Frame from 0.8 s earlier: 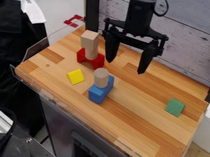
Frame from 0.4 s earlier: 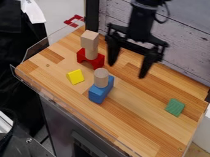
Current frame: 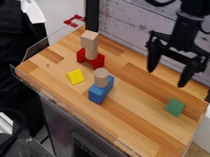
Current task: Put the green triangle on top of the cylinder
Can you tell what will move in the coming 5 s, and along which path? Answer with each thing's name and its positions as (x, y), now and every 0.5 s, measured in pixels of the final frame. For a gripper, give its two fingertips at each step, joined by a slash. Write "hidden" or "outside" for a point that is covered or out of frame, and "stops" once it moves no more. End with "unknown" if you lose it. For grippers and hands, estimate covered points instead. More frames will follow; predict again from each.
green triangular block: (175, 107) (175, 107) (175, 107) (175, 107) (175, 107) (175, 107) (174, 100) (171, 81) (142, 71) (106, 62) (101, 66)
black robot gripper: (150, 72)/(180, 87) (162, 81)/(191, 96) (169, 90)/(198, 104) (168, 97)/(197, 111) (167, 102)/(195, 115) (164, 103)/(191, 115) (162, 96)/(187, 107) (161, 79)/(181, 87) (132, 70)/(152, 76) (96, 63)/(116, 68) (92, 67)/(111, 71)

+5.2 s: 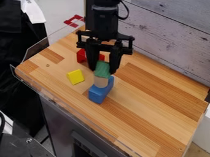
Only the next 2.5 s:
black robot gripper: (93, 70)/(112, 74) (92, 71)/(111, 74) (90, 70)/(108, 73) (90, 71)/(112, 74) (88, 72)/(116, 75) (77, 49)/(110, 54)

